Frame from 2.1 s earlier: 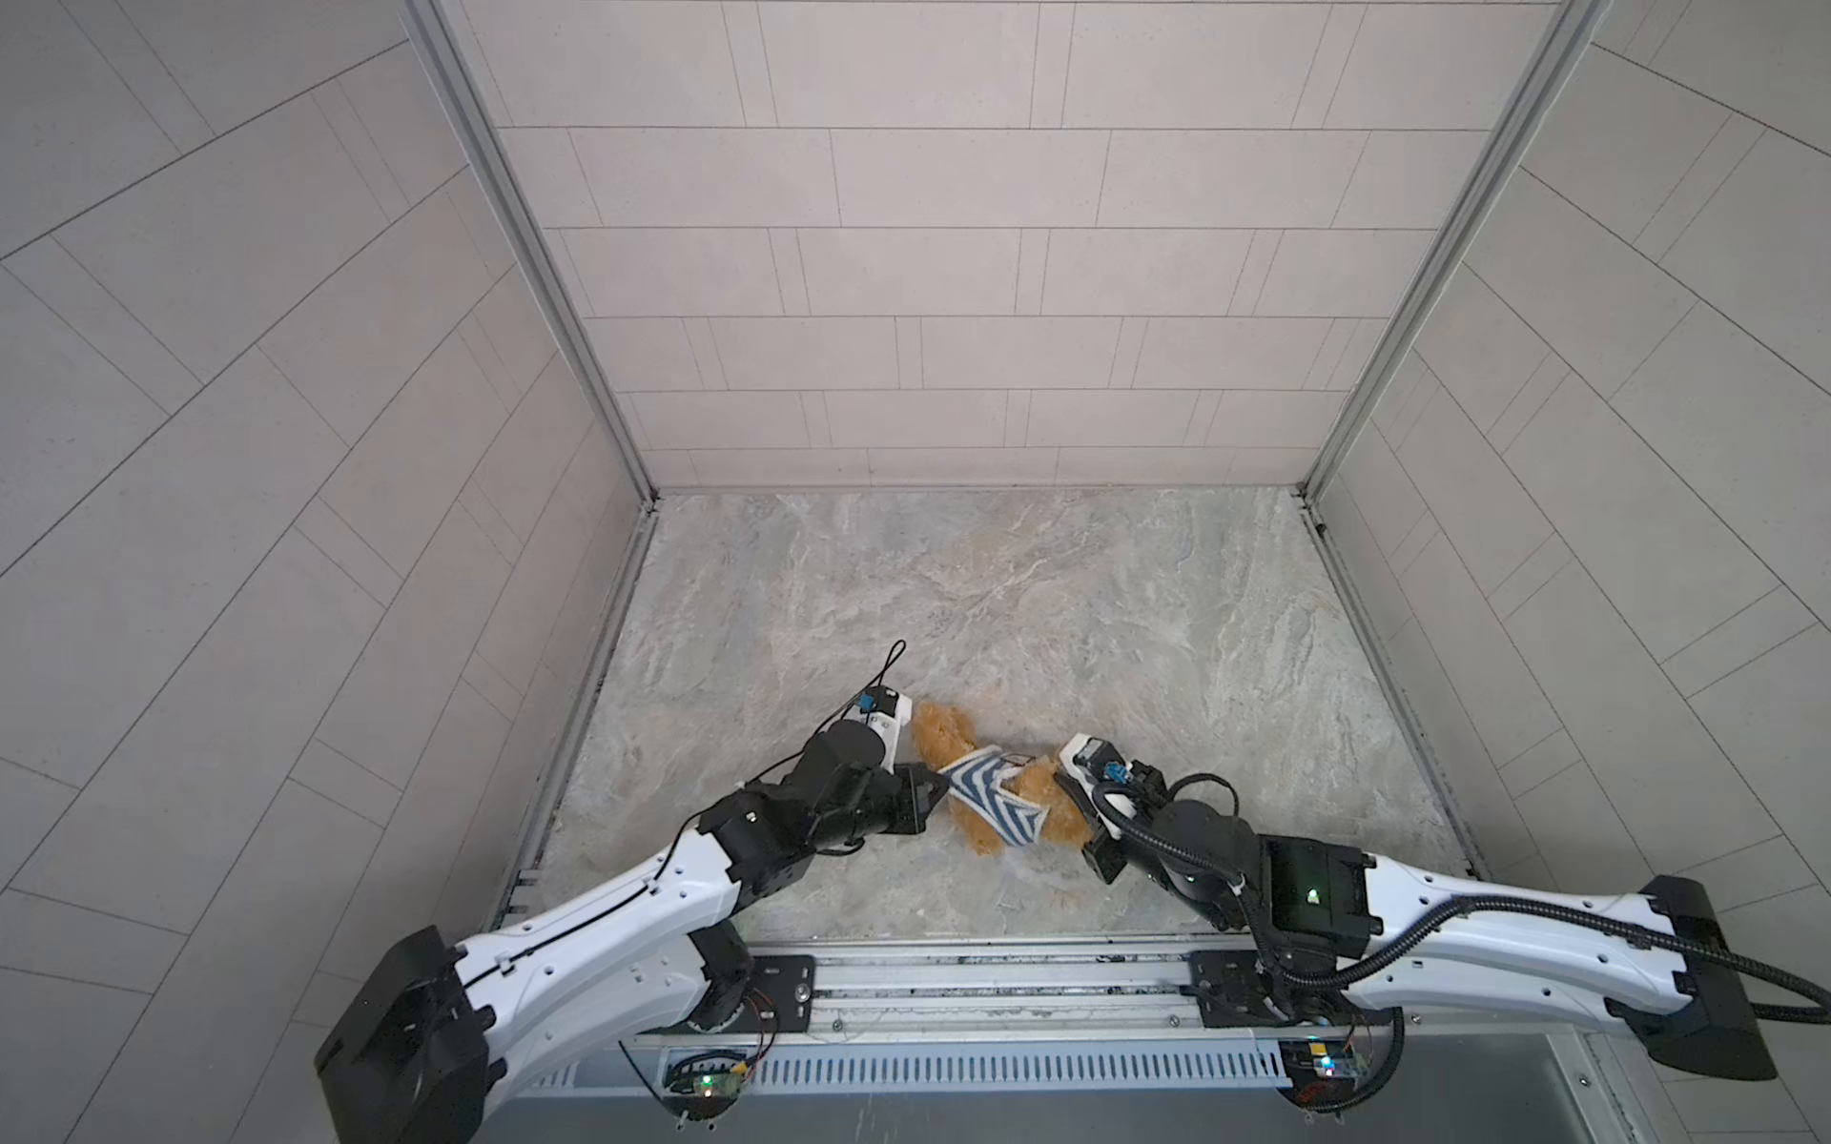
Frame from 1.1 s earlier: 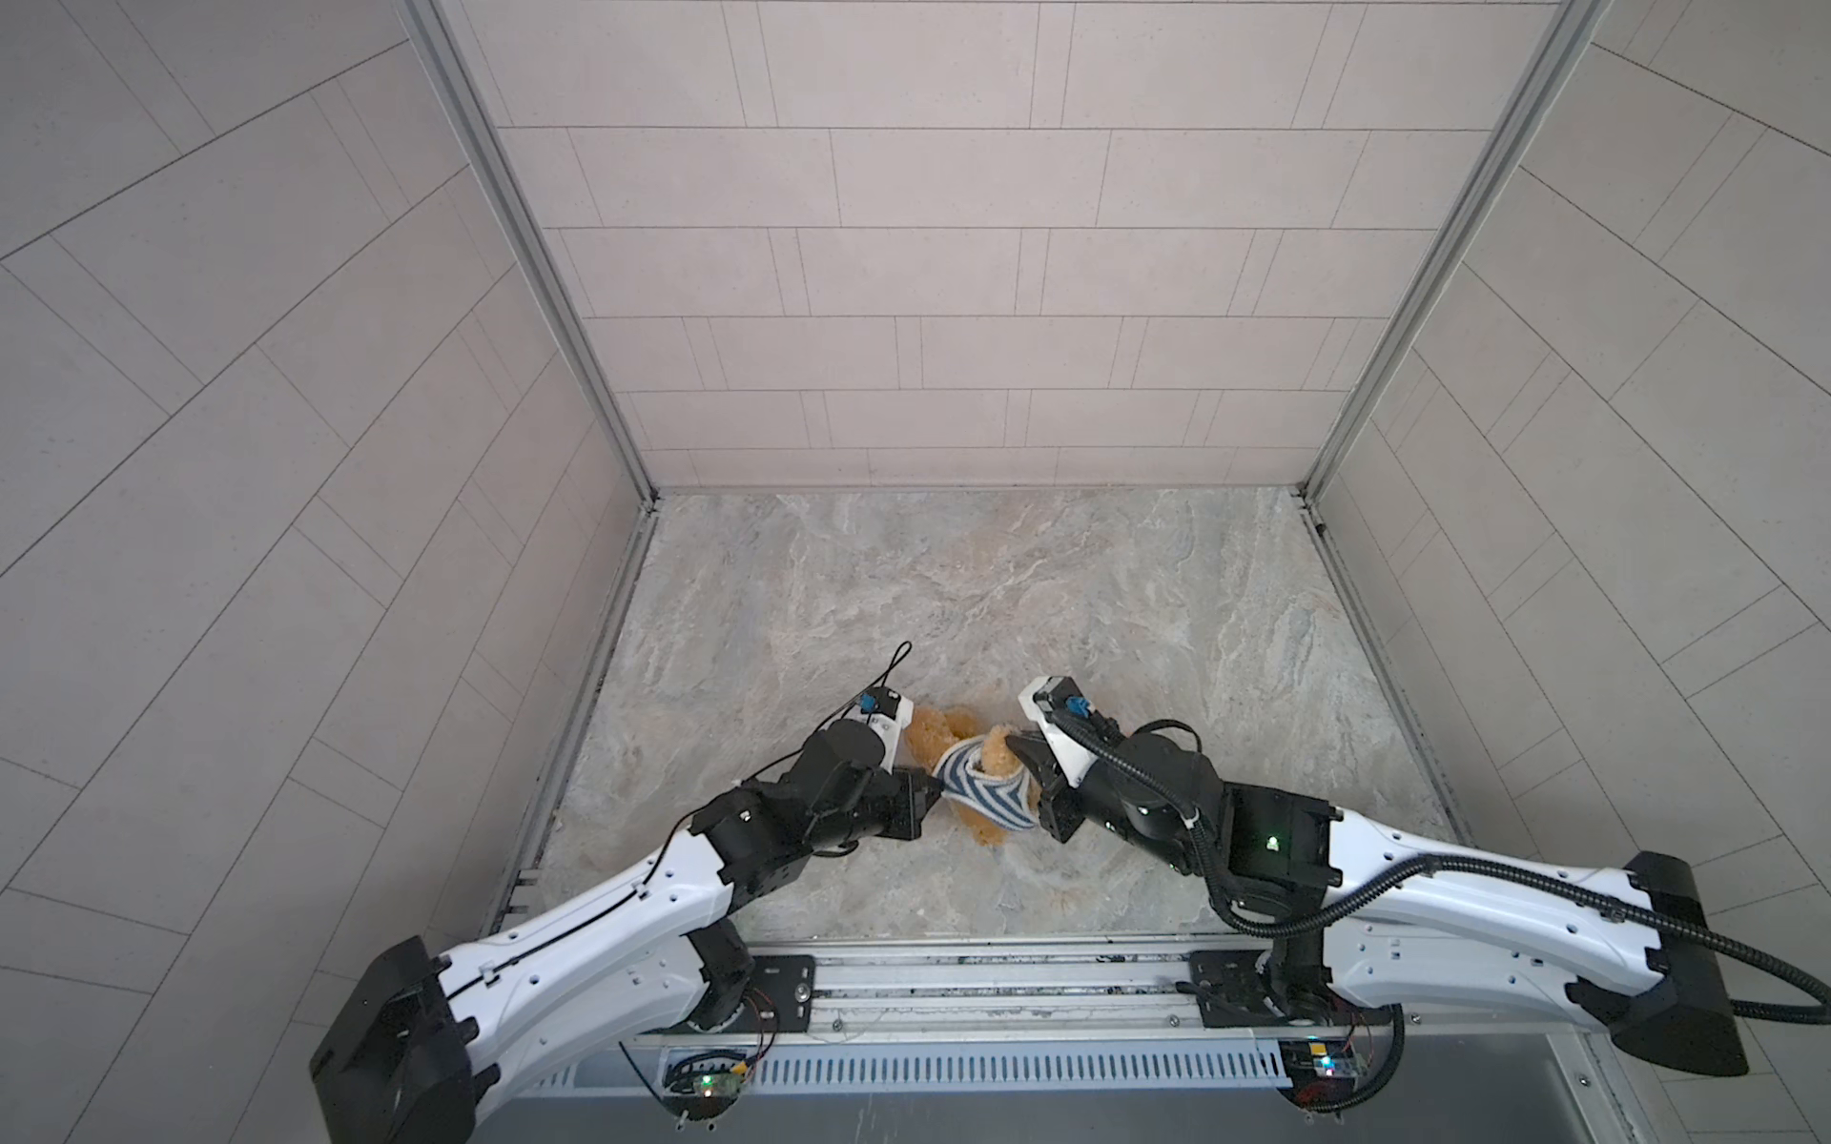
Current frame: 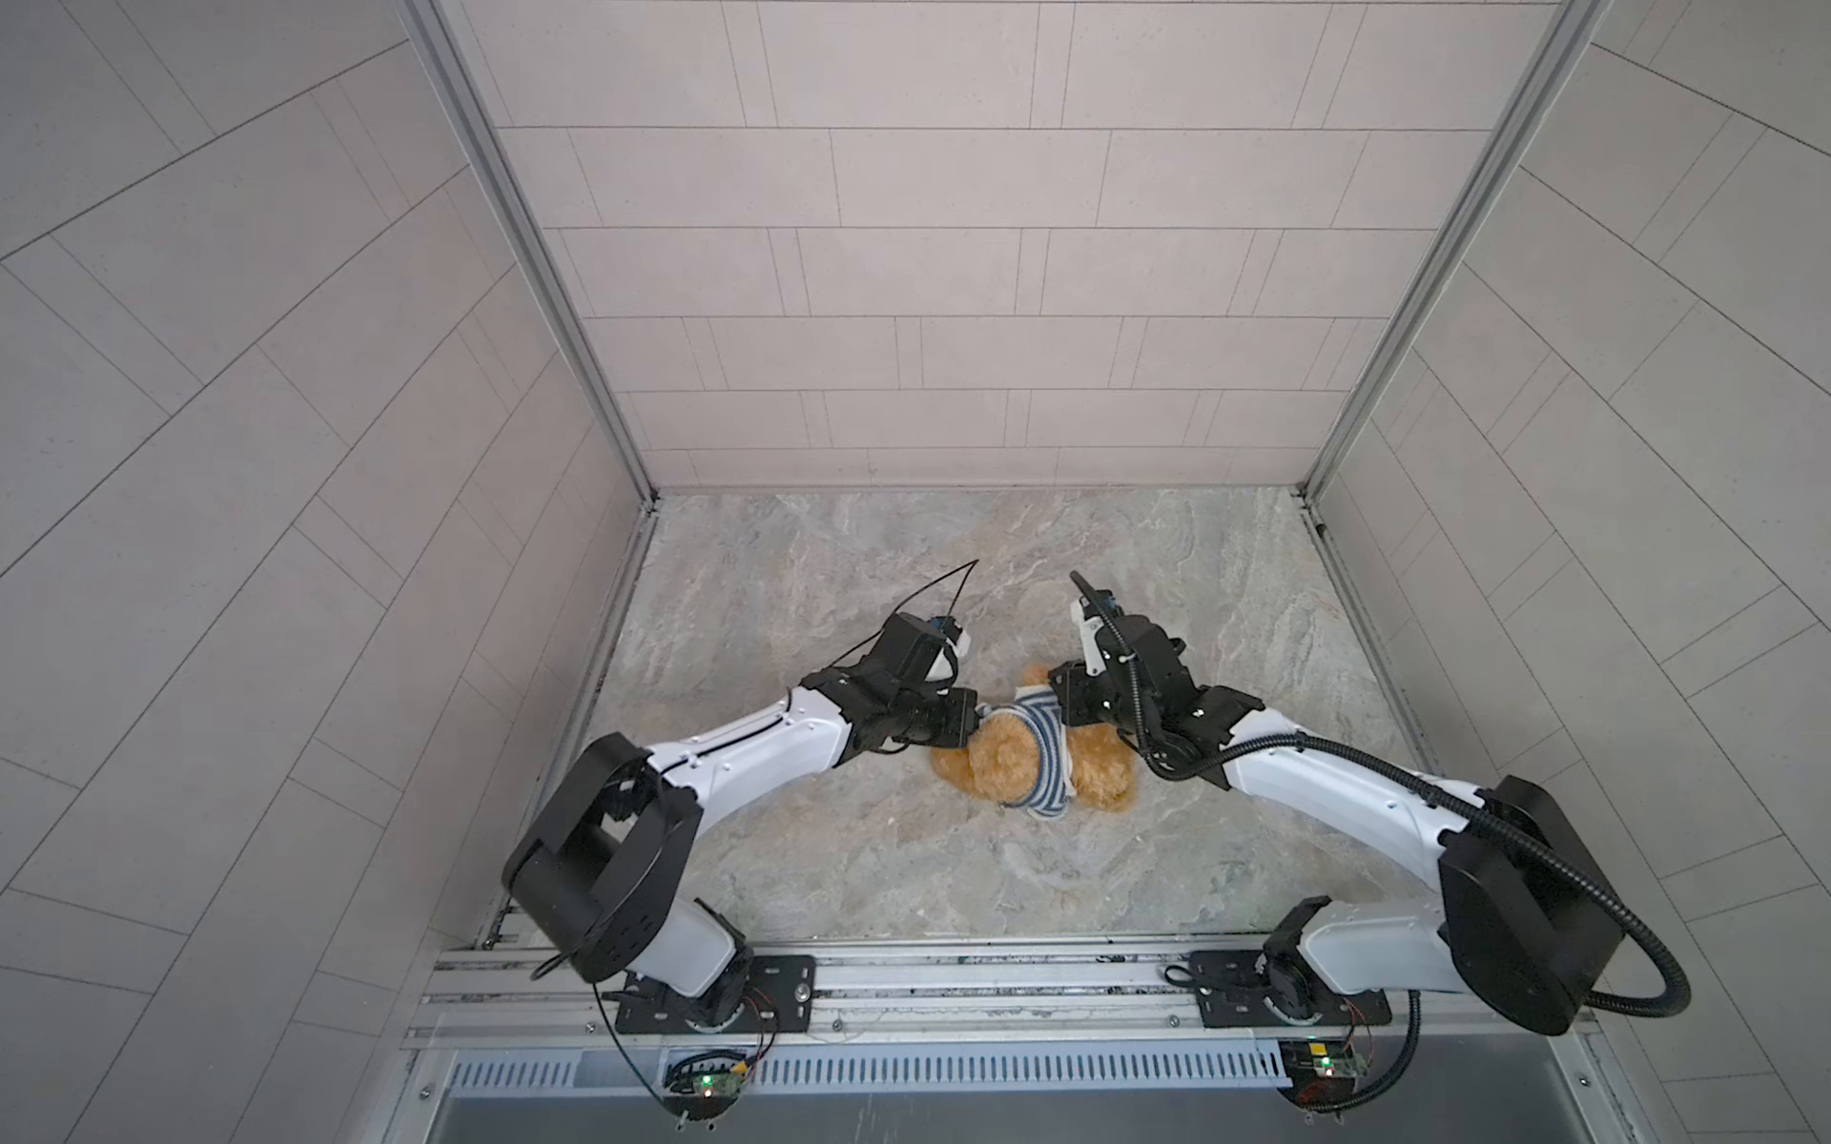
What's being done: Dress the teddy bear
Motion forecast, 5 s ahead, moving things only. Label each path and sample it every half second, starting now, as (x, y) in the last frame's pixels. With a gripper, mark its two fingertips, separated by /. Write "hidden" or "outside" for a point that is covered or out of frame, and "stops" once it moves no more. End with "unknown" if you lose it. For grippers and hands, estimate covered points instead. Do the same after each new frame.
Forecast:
brown teddy bear: (1041, 758) (1039, 729) (1038, 729) (1036, 727) (1044, 724) (1056, 724) stops
left gripper: (984, 724)/(981, 712) (987, 709)/(984, 695) (987, 712)/(984, 698) (986, 704)/(983, 689) (1004, 714)/(998, 694) (1039, 746)/(1030, 724) (1054, 746)/(1045, 724) (1058, 737)/(1052, 721) (1035, 730)/(1032, 722) (1000, 732)/(997, 724) (1005, 749)/(1000, 739)
right gripper: (1047, 681)/(1061, 672) (1090, 724)/(1102, 712) (1081, 729)/(1092, 718) (1084, 720)/(1095, 712) (1101, 717)/(1113, 709) (1108, 723)/(1119, 714) (1102, 729)/(1114, 720) (1108, 732)/(1120, 723) stops

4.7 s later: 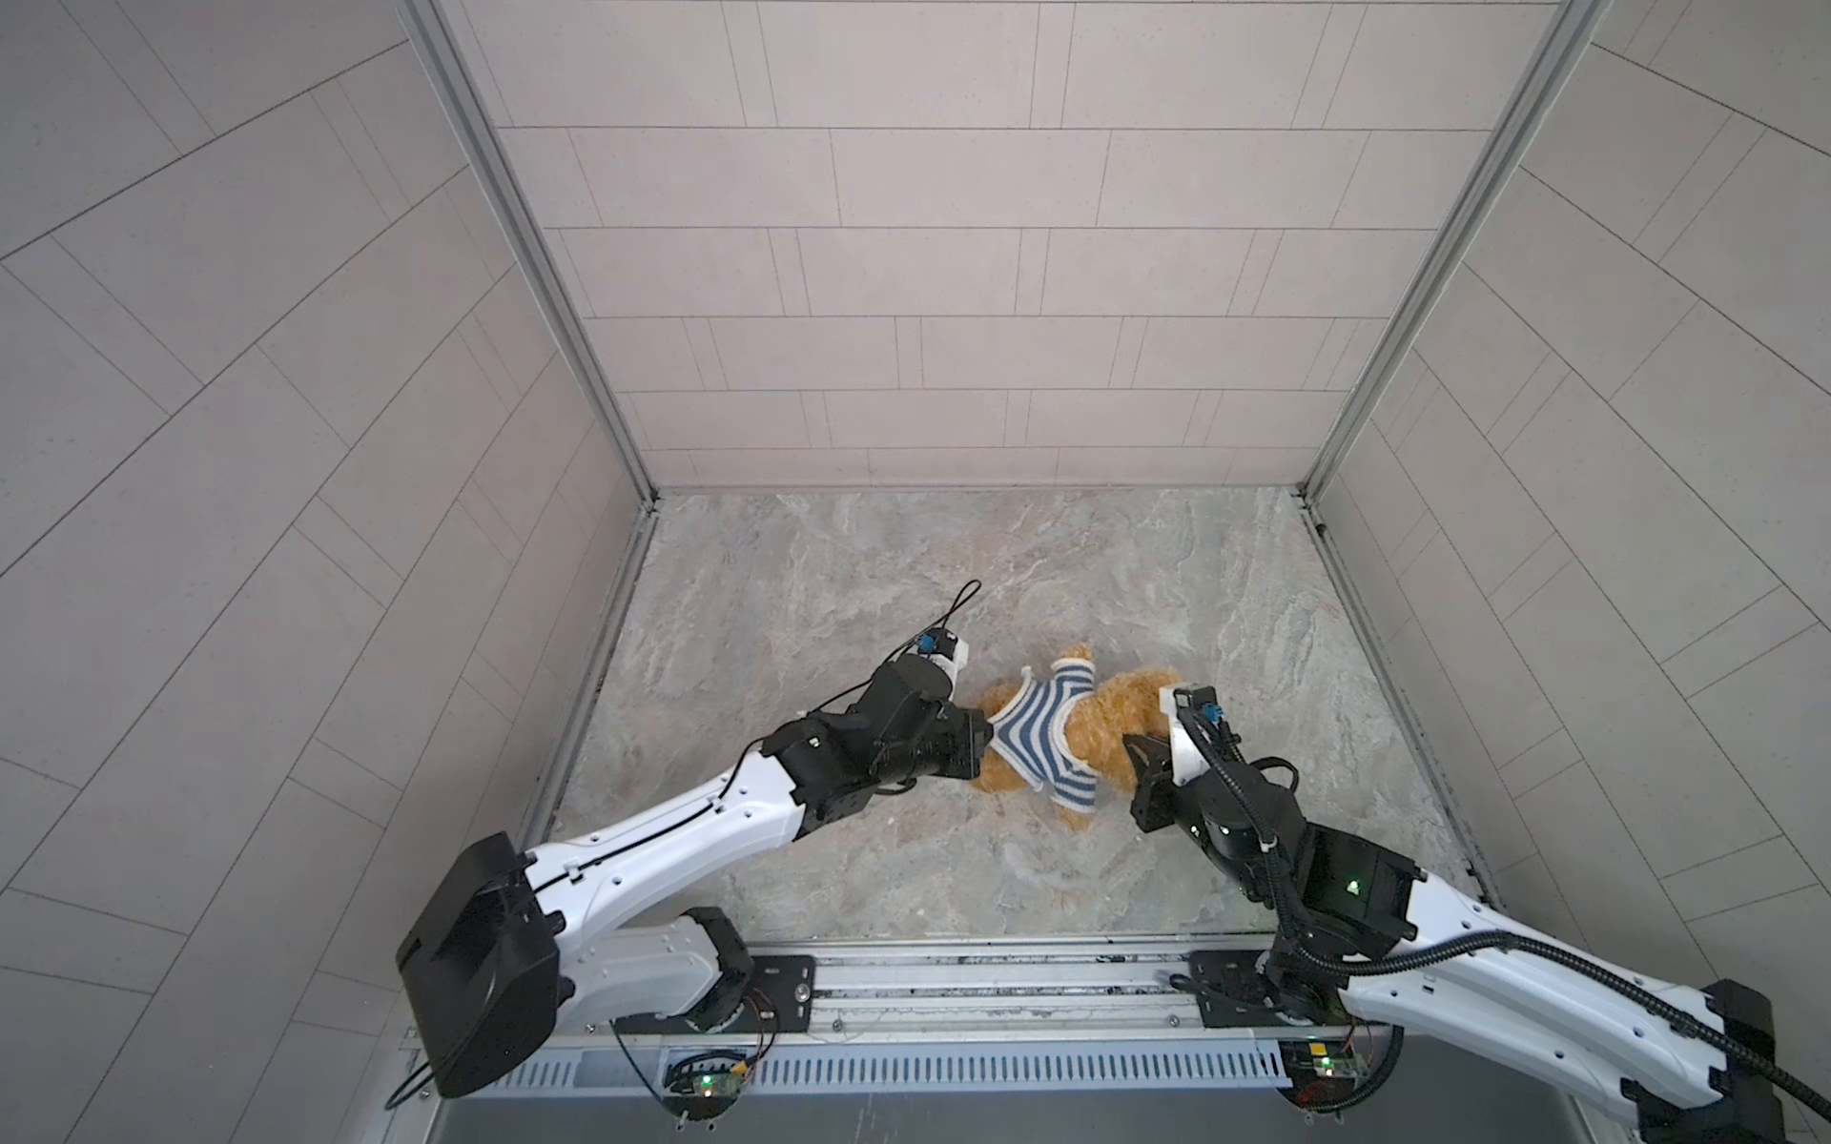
brown teddy bear: (1070, 732) (1059, 729) (1052, 733) (1052, 738) (1056, 744) (1051, 744) (1050, 744) (1038, 745) stops
blue and white striped sweater: (1044, 732) (1041, 741) (1035, 747) (1030, 751) (1024, 755) (1027, 757) (1032, 755) (1023, 759) stops
right gripper: (1121, 738)/(1133, 732) (1107, 738)/(1119, 729) (1099, 744)/(1110, 735) (1100, 749)/(1111, 740) (1107, 752)/(1119, 744) (1102, 750)/(1114, 741) (1102, 749)/(1113, 741) (1091, 748)/(1102, 740) stops

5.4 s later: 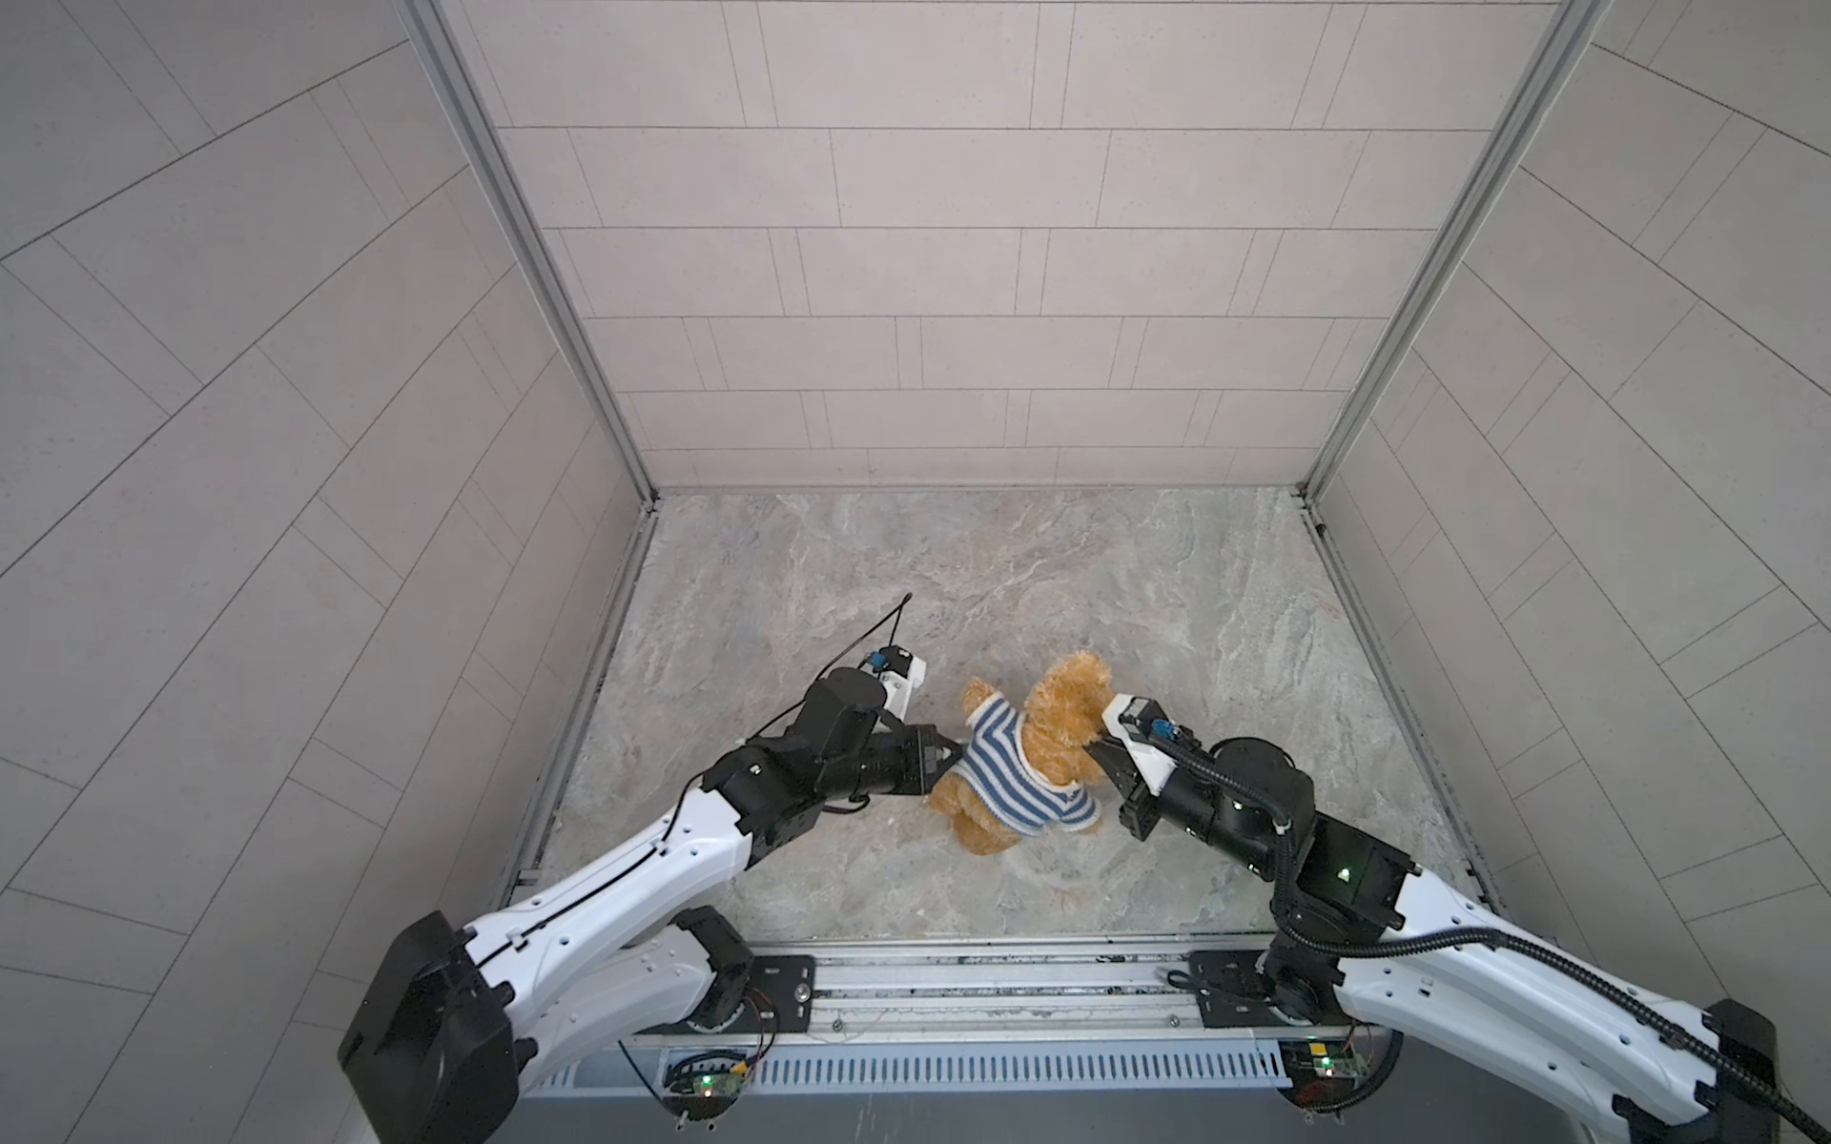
brown teddy bear: (1030, 752) (1042, 755) (1050, 751) (1061, 738) (1062, 737) (1067, 735) (1073, 735) (1074, 735) (1082, 730) (1093, 722) (1100, 718)
blue and white striped sweater: (1016, 772) (1029, 768) (1038, 762) (1048, 746) (1051, 746) (1050, 744) (1044, 746) (1047, 745) (1061, 739) (1076, 729) (1081, 724)
left gripper: (964, 752)/(961, 744) (957, 750)/(954, 742) (966, 748)/(964, 739) (982, 742)/(979, 733) (1025, 765)/(1022, 754) (1016, 761)/(1013, 752) (986, 760)/(984, 752) (987, 759)/(984, 751) (1002, 762)/(999, 752) (1036, 777)/(1030, 766) (1069, 779)/(1061, 767)
right gripper: (1084, 749)/(1096, 741) (1103, 741)/(1115, 733) (1113, 736)/(1124, 728) (1121, 729)/(1133, 724) (1121, 729)/(1133, 723) (1123, 729)/(1135, 723) (1128, 735)/(1139, 729) (1132, 733)/(1143, 728) (1138, 729)/(1149, 723) (1146, 723)/(1158, 718) (1150, 721)/(1162, 715)

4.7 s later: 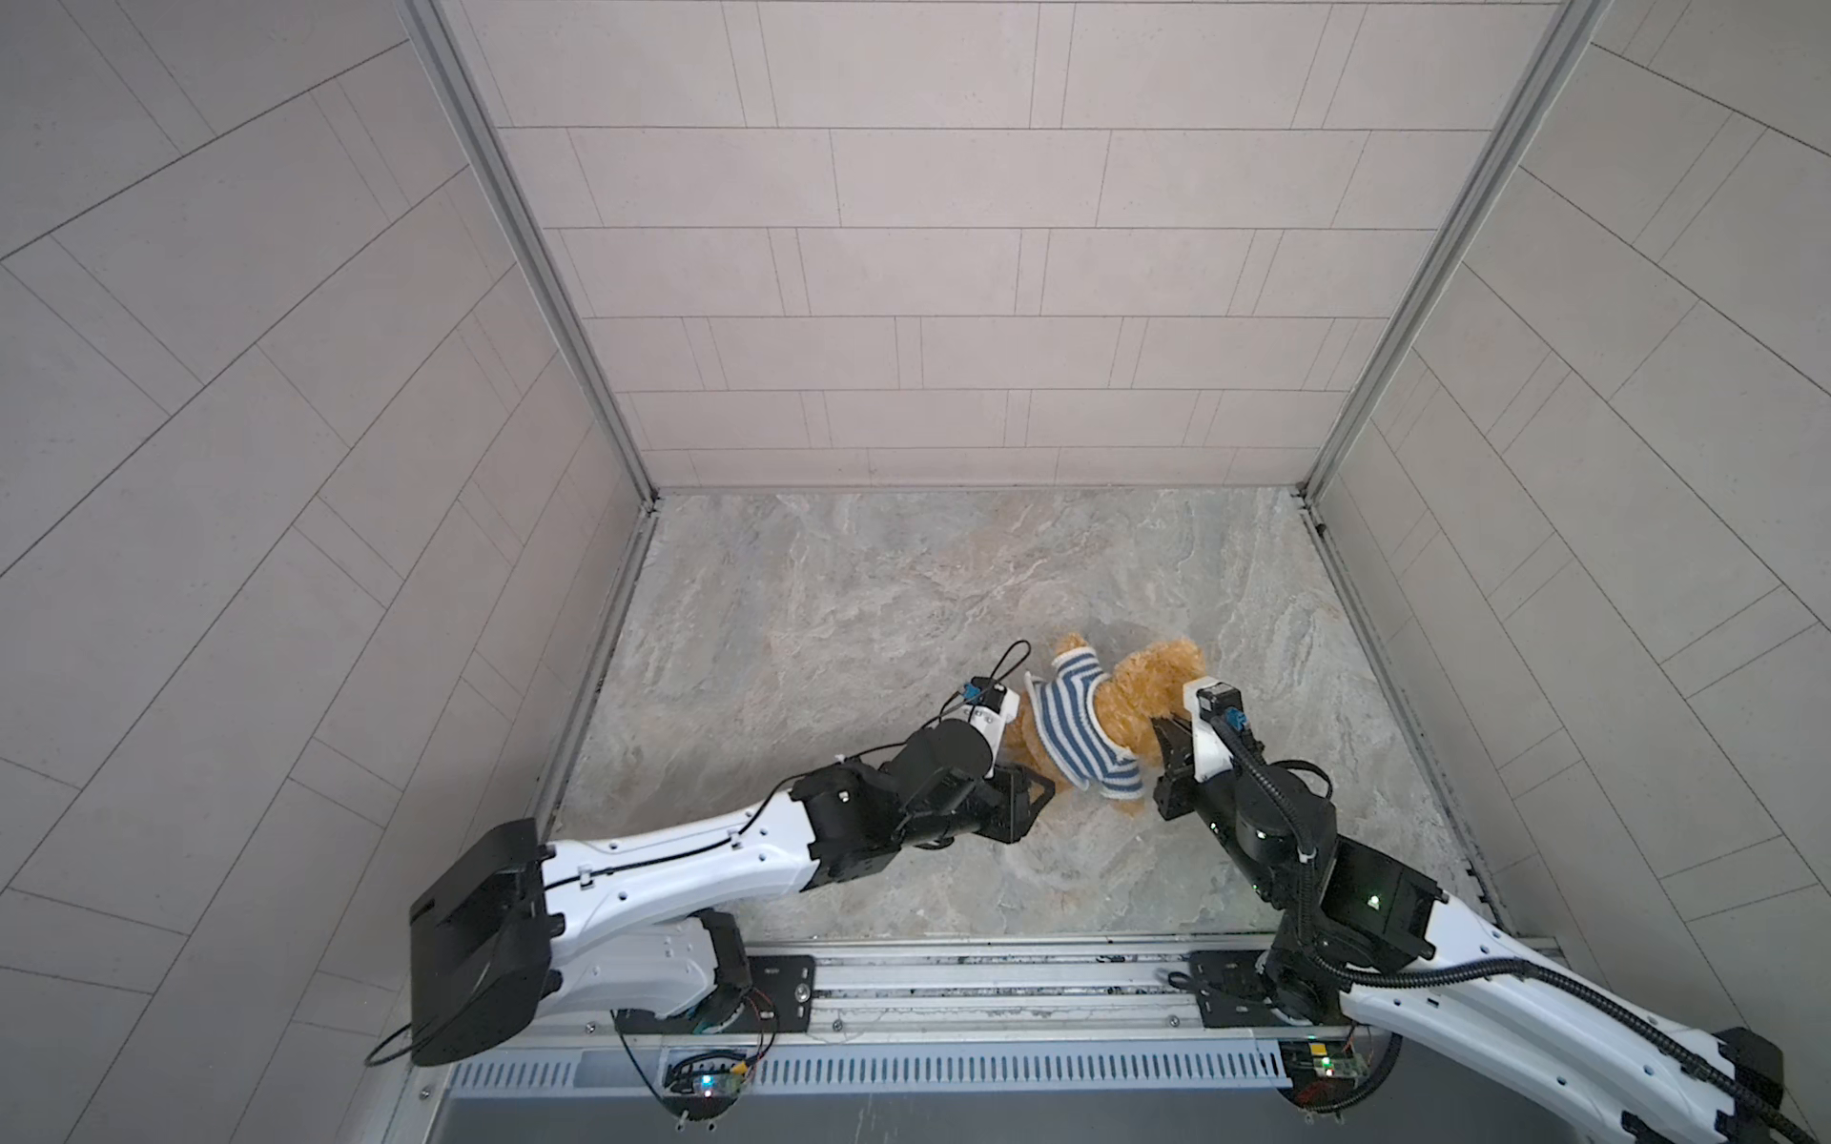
brown teddy bear: (1099, 718) (1102, 718) (1099, 718) (1094, 715) (1090, 712) (1079, 718) (1061, 738) (1048, 753) (1041, 754) (1037, 755) (1003, 736)
blue and white striped sweater: (1081, 724) (1081, 724) (1079, 721) (1069, 719) (1059, 718) (1056, 726) (1047, 758) (1036, 776) (1026, 784) (1021, 785) (992, 758)
left gripper: (1056, 789)/(1047, 778) (1081, 769)/(1073, 758) (1067, 766)/(1061, 758) (1037, 761)/(1033, 752) (1007, 755)/(1004, 746) (1024, 772)/(1019, 761) (1016, 798)/(1010, 789) (999, 736)/(996, 727) (1001, 711)/(998, 702) (994, 701)/(992, 692) (962, 680)/(958, 670)
right gripper: (1150, 721)/(1162, 715) (1150, 721)/(1162, 715) (1147, 721)/(1159, 715) (1144, 724)/(1156, 718) (1141, 726)/(1153, 721) (1127, 726)/(1139, 721) (1121, 738)/(1133, 729) (1107, 752)/(1119, 743) (1095, 750)/(1107, 741) (1090, 746)/(1102, 737) (1081, 737)/(1105, 716)

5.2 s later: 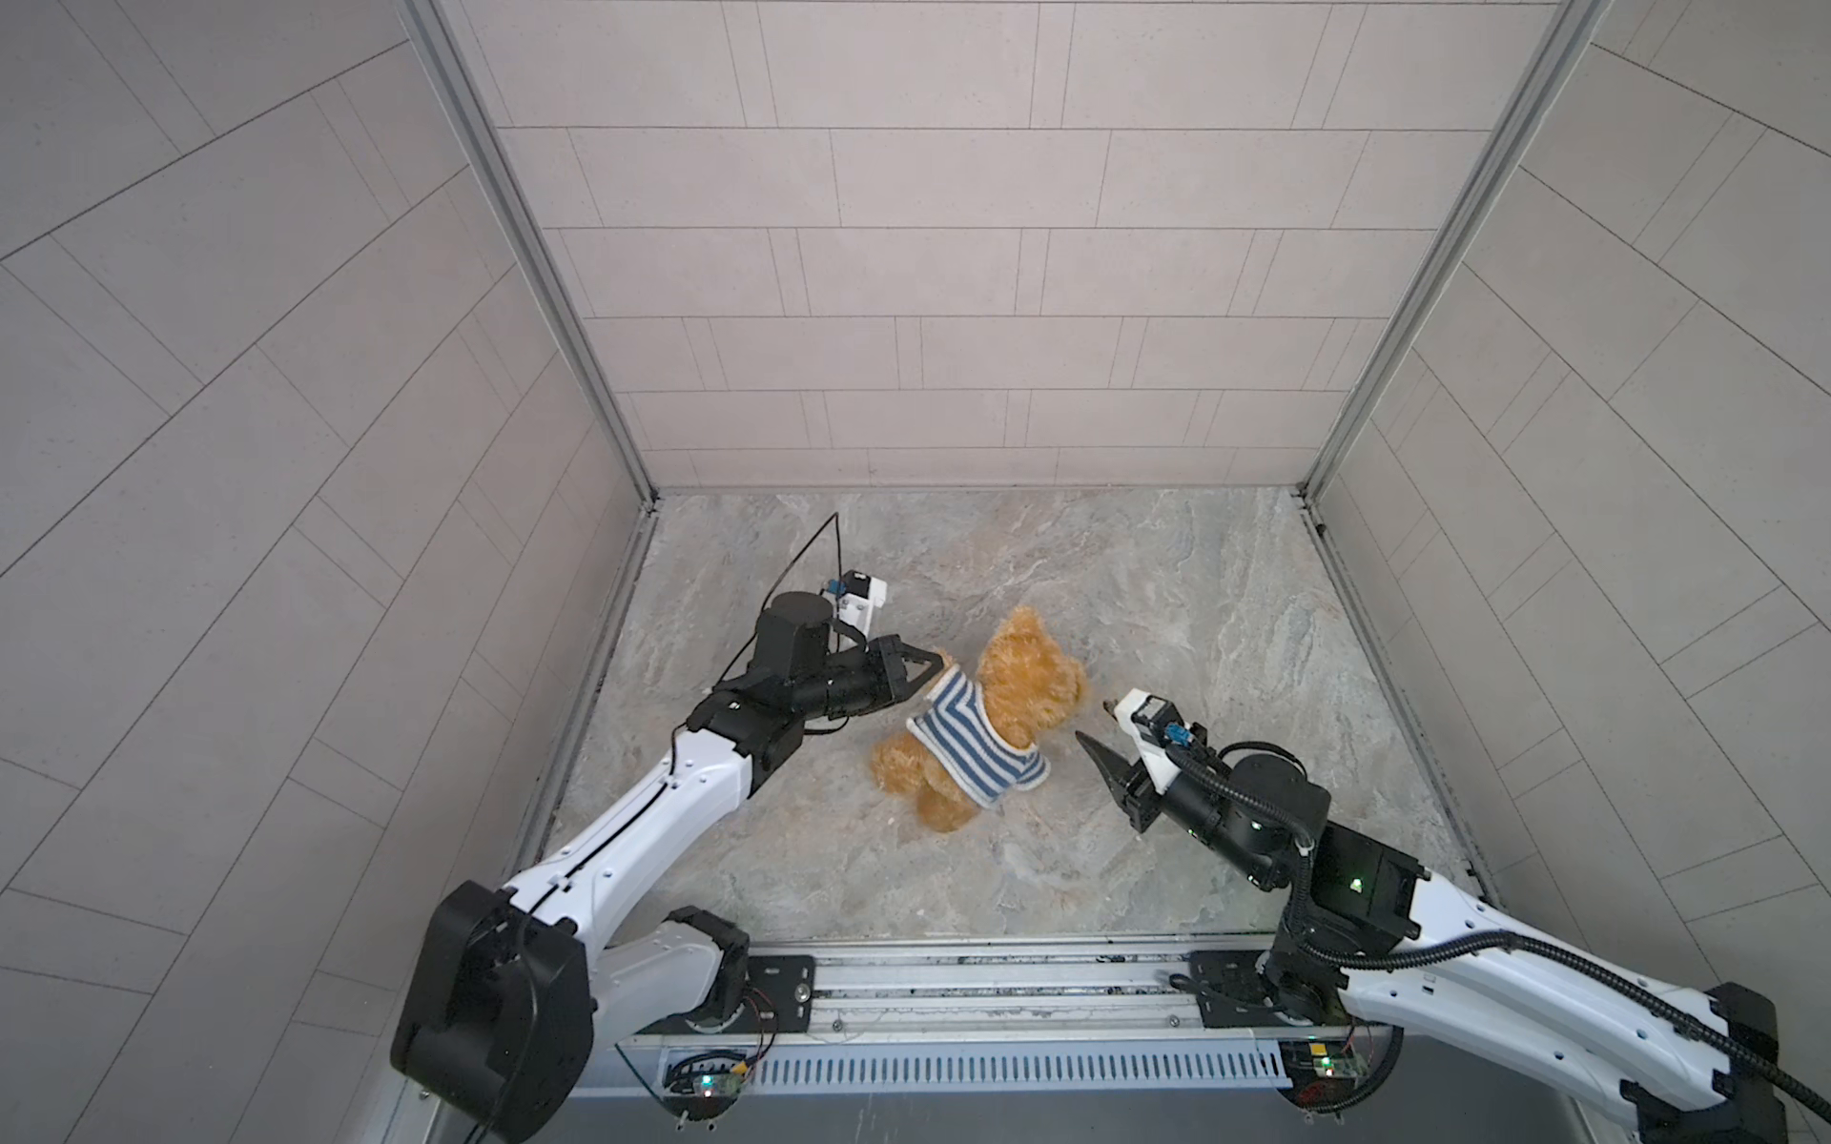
brown teddy bear: (981, 724) (958, 725) (935, 726) (928, 734) (933, 741) (935, 744) (934, 745) (931, 746) (930, 746) (934, 744) (956, 736)
blue and white striped sweater: (973, 741) (951, 737) (929, 734) (922, 740) (924, 750) (921, 754) (922, 752) (923, 752) (925, 752) (930, 750) (947, 741)
left gripper: (944, 666)/(938, 655) (947, 702)/(938, 690) (951, 737)/(938, 725) (957, 776)/(943, 764) (950, 816)/(936, 805) (943, 824)/(930, 812) (942, 800)/(932, 788) (940, 781)/(931, 769) (939, 769)/(930, 757) (934, 764)/(926, 753) (911, 754)/(906, 742)
right gripper: (1076, 732)/(1107, 704) (1089, 726)/(1125, 704) (1102, 719)/(1142, 704) (1107, 714)/(1150, 705) (1087, 720)/(1127, 711) (1041, 718)/(1080, 708) (1024, 732)/(1056, 722) (1014, 750)/(1038, 737) (1005, 762)/(1024, 749) (1009, 751)/(1022, 742) (1021, 738)/(1032, 729)

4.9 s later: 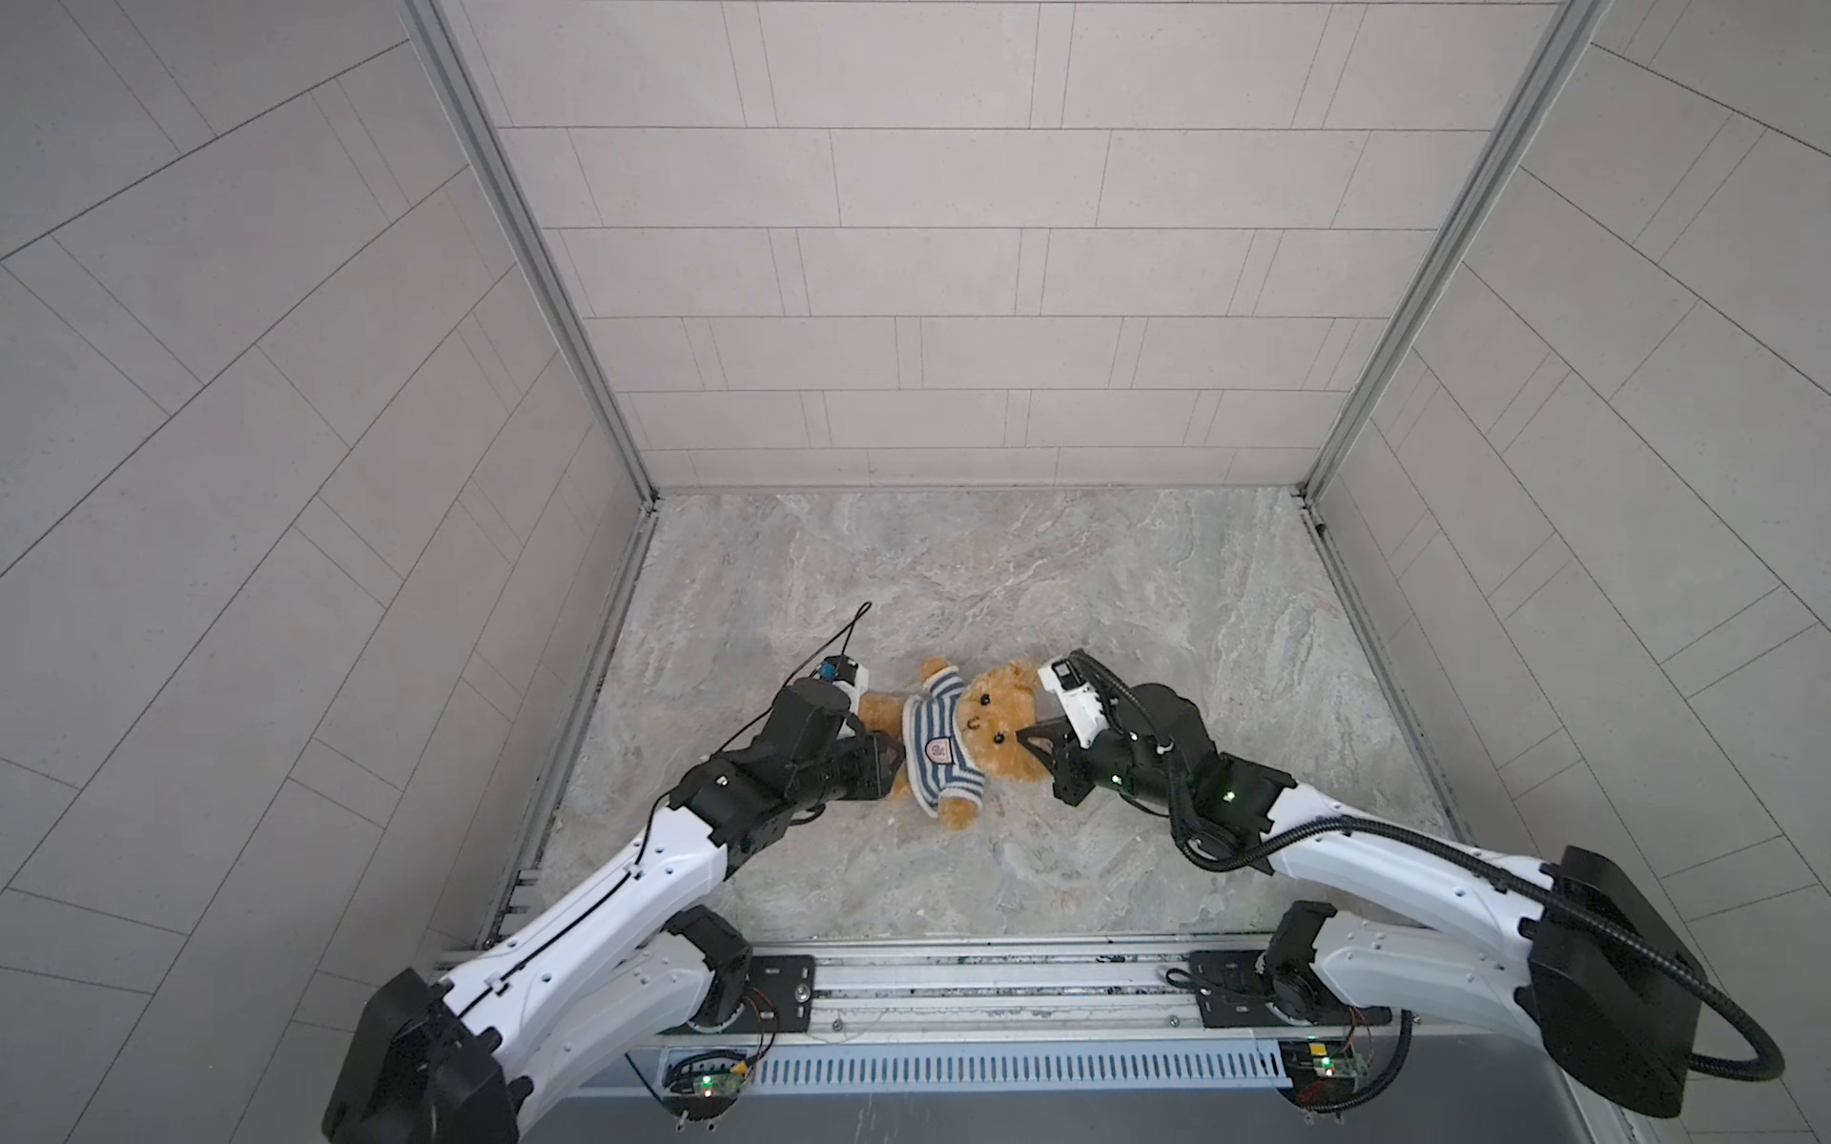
brown teddy bear: (953, 735) (968, 738) (972, 741) (980, 744) (987, 744) (993, 742) (997, 738) (1002, 742) (1004, 749) (994, 759) (987, 761)
blue and white striped sweater: (941, 741) (965, 744) (968, 747) (974, 749) (981, 748) (987, 745) (988, 741) (992, 745) (990, 749) (990, 763) (990, 766)
left gripper: (907, 755)/(901, 744) (928, 747)/(922, 736) (940, 740)/(935, 728) (939, 748)/(936, 737) (958, 757)/(953, 747) (972, 765)/(966, 757) (968, 774)/(962, 765) (959, 781)/(954, 773) (951, 783)/(945, 775) (924, 750)/(918, 739) (910, 738)/(904, 726)
right gripper: (1016, 735)/(1027, 726) (1036, 747)/(1048, 738) (1041, 750)/(1052, 741) (1051, 752)/(1063, 743) stops

